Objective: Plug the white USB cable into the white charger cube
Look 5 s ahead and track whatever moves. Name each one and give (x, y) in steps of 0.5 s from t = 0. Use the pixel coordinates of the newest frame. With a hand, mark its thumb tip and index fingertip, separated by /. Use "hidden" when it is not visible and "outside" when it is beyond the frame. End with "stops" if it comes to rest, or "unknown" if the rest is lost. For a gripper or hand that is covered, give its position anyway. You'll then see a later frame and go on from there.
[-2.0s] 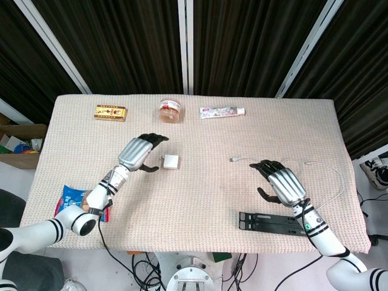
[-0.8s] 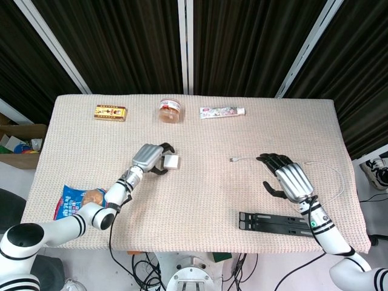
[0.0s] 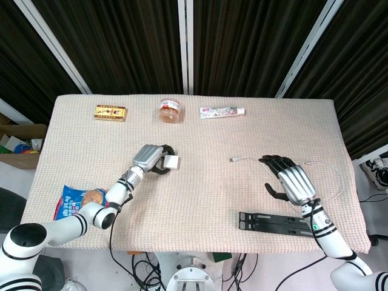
white charger cube: (171, 162) (172, 161) (171, 168) (169, 169) (170, 171) (169, 171) (168, 172) (166, 167) (171, 157) (182, 156) (185, 154)
white USB cable: (297, 178) (297, 178) (297, 178) (297, 178) (297, 178) (297, 178) (297, 178) (296, 177) (296, 177) (291, 178) (284, 179)
left robot hand: (169, 170)/(173, 155) (170, 169)/(174, 153) (169, 176)/(173, 160) (167, 177)/(171, 162) (167, 178)/(171, 163) (167, 179)/(171, 164) (166, 179)/(170, 164) (164, 175)/(168, 159) (169, 165)/(173, 149) (179, 164)/(183, 148) (183, 163)/(187, 146)
right robot hand: (266, 184)/(258, 159) (259, 178)/(252, 155) (237, 162)/(232, 152) (236, 164)/(232, 155) (237, 162)/(235, 155) (236, 162)/(234, 156) (235, 161)/(234, 156) (235, 157)/(233, 152) (234, 159)/(233, 153) (221, 155)/(221, 150) (206, 157)/(205, 152)

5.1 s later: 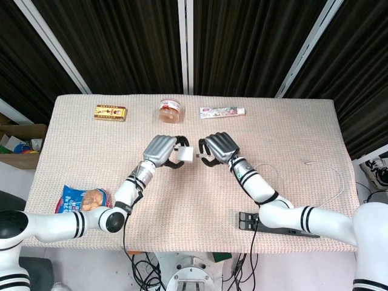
right robot hand: (202, 158)/(202, 153) (200, 157)/(199, 152) (198, 156)/(197, 151) (197, 155)/(196, 150) (196, 155)/(195, 149) (196, 155)/(195, 149) (201, 154)/(199, 148) (199, 155)/(199, 151) (198, 156)/(198, 152) (198, 156)/(198, 152) (202, 161)/(196, 136)

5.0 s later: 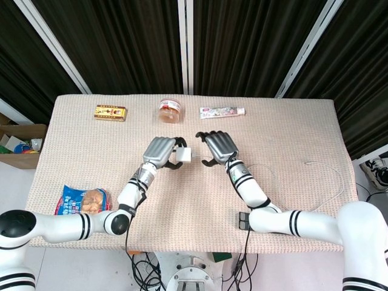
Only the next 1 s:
left robot hand: (182, 163)/(186, 147) (179, 164)/(184, 149) (167, 160)/(173, 136)
right robot hand: (202, 161)/(196, 136) (219, 163)/(217, 126) (246, 163)/(249, 124)

